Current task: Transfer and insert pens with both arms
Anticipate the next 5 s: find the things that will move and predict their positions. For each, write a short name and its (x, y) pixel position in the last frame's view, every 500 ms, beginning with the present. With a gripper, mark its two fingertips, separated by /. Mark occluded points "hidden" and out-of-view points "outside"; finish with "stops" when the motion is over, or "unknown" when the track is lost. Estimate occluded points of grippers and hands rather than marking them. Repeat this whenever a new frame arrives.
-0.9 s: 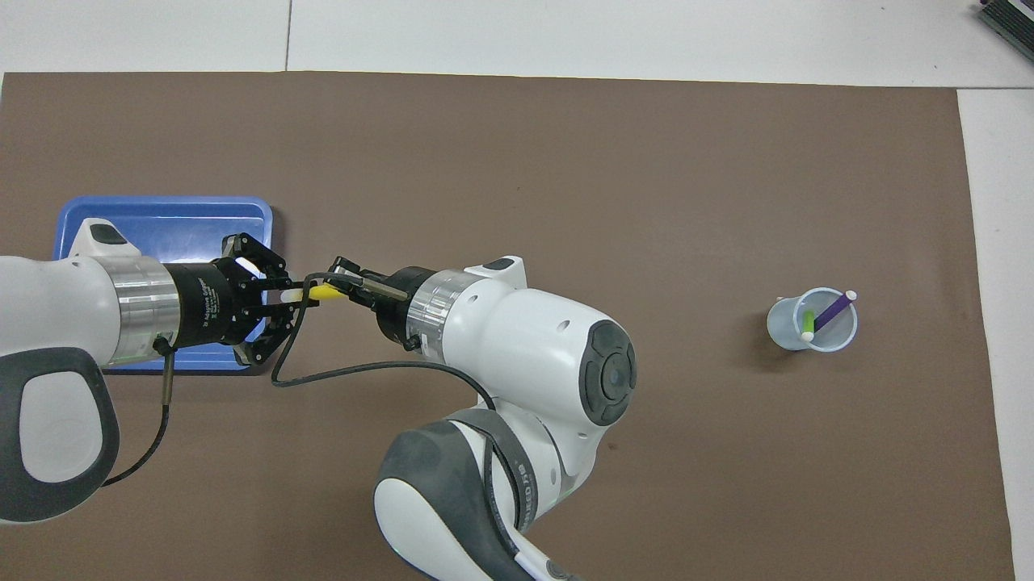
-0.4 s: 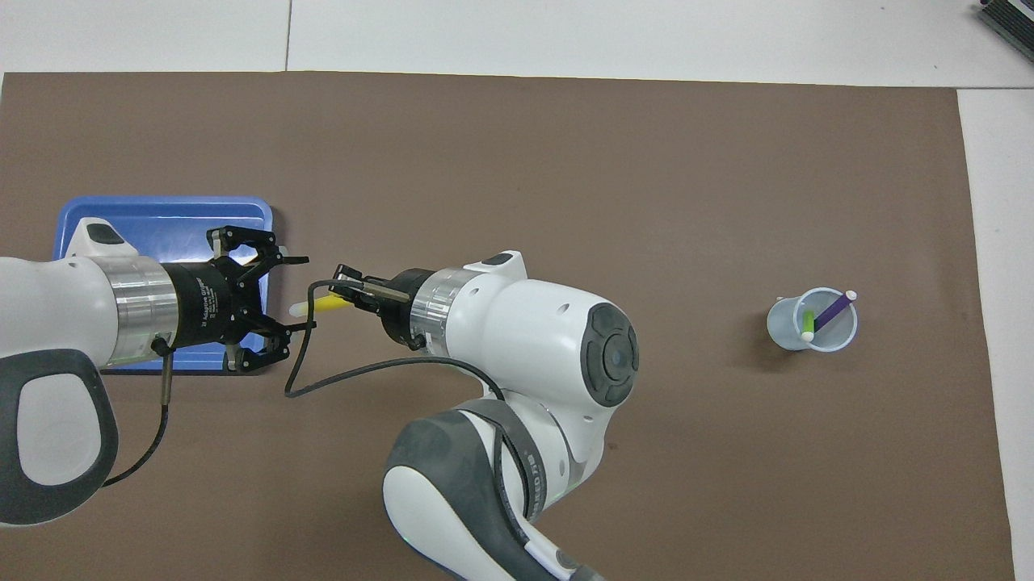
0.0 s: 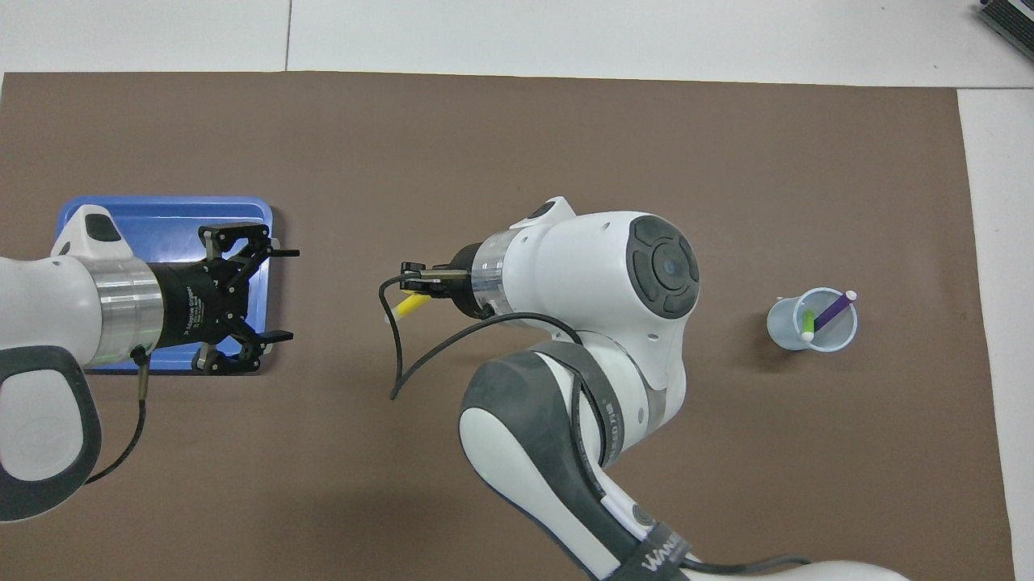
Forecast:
yellow pen: (415, 302) hidden hidden hidden hidden hidden (801, 321) stops
green pen: (808, 324) hidden hidden hidden hidden hidden hidden (827, 332) stops
robot's left gripper: (292, 253)/(287, 329) (206, 284)/(168, 341) (149, 302)/(83, 335) (122, 291)/(48, 320) (147, 293)/(67, 313) (120, 260)/(37, 281) (121, 251)/(31, 260) (123, 254)/(32, 257) (129, 254)/(39, 257) stops
robot's right gripper: (426, 286)/(414, 285) (583, 313)/(572, 319) (775, 277)/(769, 288) (821, 270)/(816, 282) (811, 288)/(804, 298) (828, 292)/(811, 314) (821, 273)/(773, 318) (804, 277)/(744, 321) (887, 280)/(814, 324) (878, 294)/(804, 334) (885, 298)/(806, 331)

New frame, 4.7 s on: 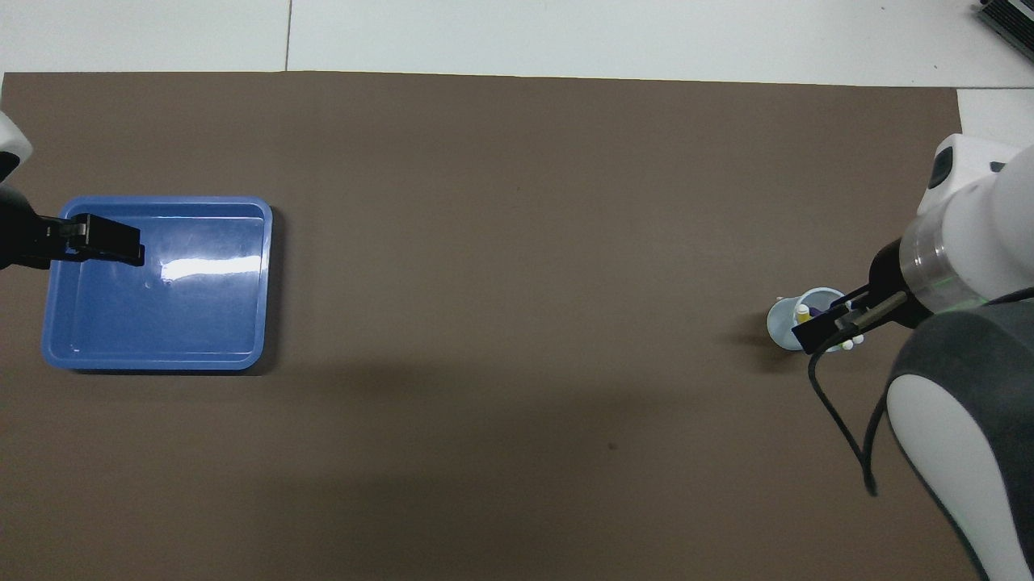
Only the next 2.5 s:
robot's right gripper: (884, 294)/(809, 334) (885, 299)/(805, 331) (879, 300)/(796, 321) (931, 289)/(846, 304) (977, 285)/(891, 296) (980, 284)/(895, 295)

